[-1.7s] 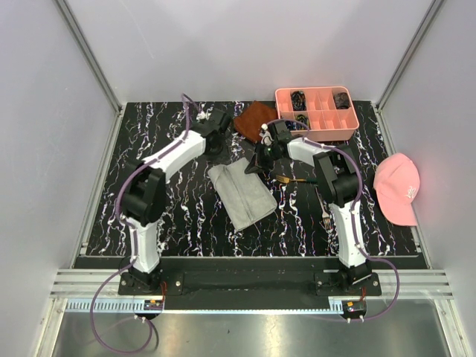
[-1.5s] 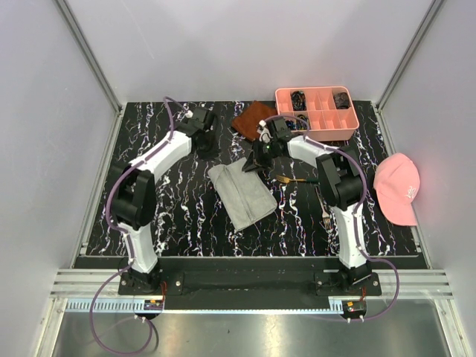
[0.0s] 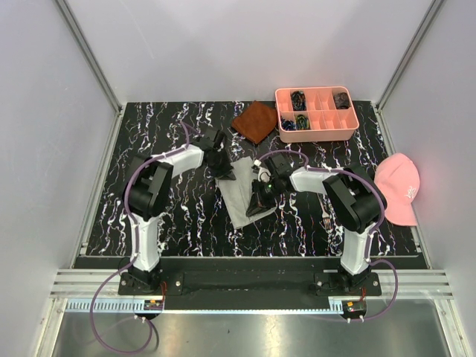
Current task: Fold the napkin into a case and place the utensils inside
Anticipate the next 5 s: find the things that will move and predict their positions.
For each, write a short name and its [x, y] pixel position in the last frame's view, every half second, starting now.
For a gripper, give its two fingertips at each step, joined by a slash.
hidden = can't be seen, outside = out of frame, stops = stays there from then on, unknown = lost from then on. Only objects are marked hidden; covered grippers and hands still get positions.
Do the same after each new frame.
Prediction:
robot's left gripper: [233, 178]/[234, 177] [232, 167]/[234, 166] [236, 187]/[238, 186] [230, 209]/[237, 209] [229, 221]/[237, 222] [235, 225]/[237, 225] [238, 222]/[238, 222] [235, 219]/[243, 220] [223, 209]/[224, 209] [226, 217]/[227, 217] [225, 224]/[226, 223]
robot's right gripper: [248, 214]/[248, 215] [250, 207]/[252, 207] [253, 207]/[254, 207] [247, 215]/[247, 215] [247, 216]/[248, 216] [248, 218]/[248, 218] [247, 219]/[248, 219] [247, 219]/[248, 219] [232, 217]/[233, 217] [237, 225]/[237, 225] [237, 225]/[238, 225]

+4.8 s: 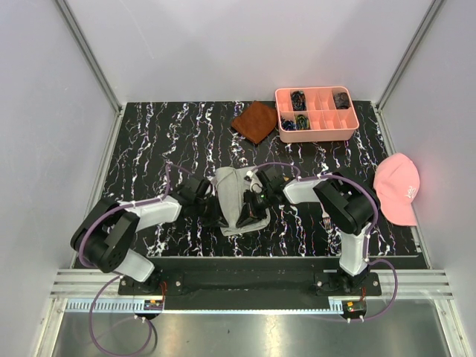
robot's left gripper: [227, 225]/[227, 225] [225, 223]/[227, 223] [257, 204]/[273, 209] [262, 219]/[272, 222] [254, 217]/[254, 217] [252, 219]/[252, 219] [253, 216]/[253, 216] [239, 200]/[247, 199] [229, 193]/[230, 193] [233, 191]/[233, 191] [228, 193]/[231, 192]
robot's right gripper: [238, 225]/[238, 225] [247, 202]/[252, 204] [265, 205]/[281, 212] [280, 199]/[296, 209] [270, 191]/[284, 201] [253, 180]/[263, 187] [254, 180]/[261, 185] [257, 183]/[257, 183] [249, 182]/[249, 182] [235, 183]/[235, 183] [235, 180]/[235, 180]

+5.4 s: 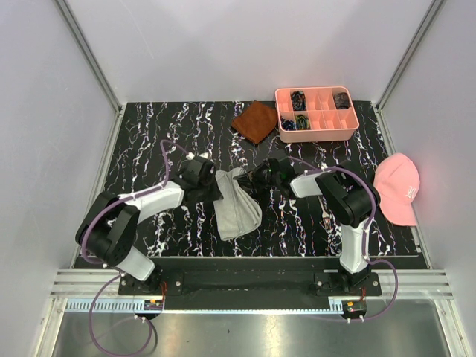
grey cloth napkin: [236, 206] [234, 203] [231, 203] stops
robot's left gripper: [221, 197]/[222, 197] [224, 197]/[225, 197] [217, 201]/[219, 200] [204, 195]/[206, 194] [208, 198]/[209, 198] [202, 192]/[205, 191] [202, 183]/[211, 179] [195, 182]/[213, 174] [200, 182]/[213, 176] [207, 179]/[207, 179] [205, 179]/[205, 179]
robot's right gripper: [235, 179]/[235, 179] [220, 182]/[220, 182] [219, 181]/[219, 181] [219, 184]/[219, 184] [216, 187]/[216, 187] [211, 188]/[212, 189] [207, 188]/[211, 191] [209, 191]/[212, 192] [211, 192]/[214, 192] [212, 195]/[220, 195] [233, 208]/[238, 210]

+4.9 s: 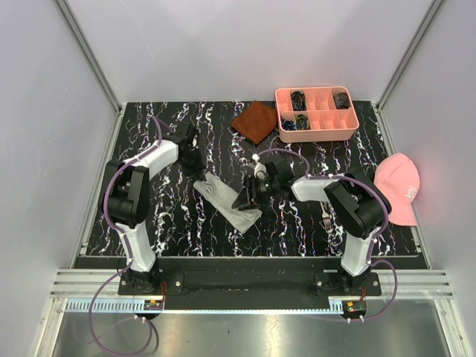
robot's left gripper: [205, 179]/[205, 179] [205, 179]/[205, 179] [207, 178]/[207, 178] [209, 177]/[209, 177] [209, 178]/[209, 178] [210, 175]/[210, 175] [208, 177]/[208, 177] [209, 177]/[209, 177] [208, 177]/[209, 177] [196, 172]/[199, 170] [204, 185]/[208, 183]
robot's right gripper: [233, 207]/[238, 208] [236, 217]/[240, 218] [235, 205]/[240, 205] [231, 197]/[239, 196] [214, 182]/[222, 179] [211, 186]/[216, 183] [211, 191]/[218, 186] [213, 187]/[217, 184] [213, 186]/[213, 186] [217, 187]/[217, 187] [219, 185]/[219, 185]

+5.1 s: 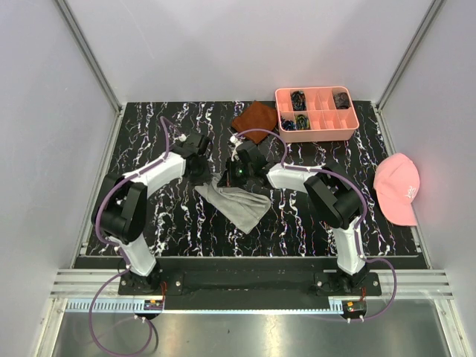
robot's left gripper: [204, 184]/[208, 183] [205, 188]/[210, 188] [206, 186]/[206, 186] [204, 188]/[204, 188] [201, 184]/[201, 184] [201, 186]/[201, 186] stops
robot's right gripper: [219, 185]/[219, 185] [219, 186]/[219, 186] [216, 185]/[216, 185] [209, 192]/[209, 192] [209, 191]/[209, 191] [207, 192]/[211, 190] [204, 191]/[213, 187] [204, 186]/[205, 186] [199, 194]/[199, 194] [207, 190]/[212, 189] [204, 185]/[205, 185]

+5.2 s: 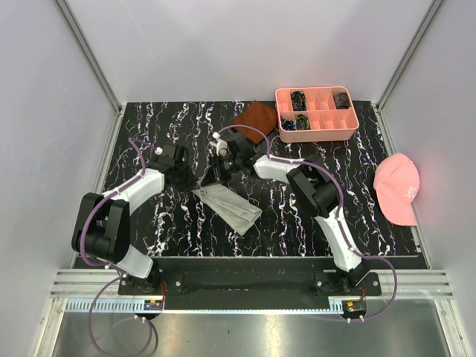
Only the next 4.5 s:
robot's left gripper: [198, 186]/[198, 186] [201, 188]/[201, 188] [201, 189]/[201, 189] [202, 190]/[202, 190] [203, 191]/[203, 190] [198, 190]/[202, 187] [217, 213]/[218, 212] stops
robot's right gripper: [202, 185]/[203, 185] [198, 191]/[199, 192] [209, 188]/[212, 188] [201, 195]/[201, 195] [211, 193]/[216, 193] [228, 204]/[240, 197] [237, 214]/[247, 204] [237, 215]/[246, 205] [242, 210]/[242, 210] [231, 215]/[231, 215]

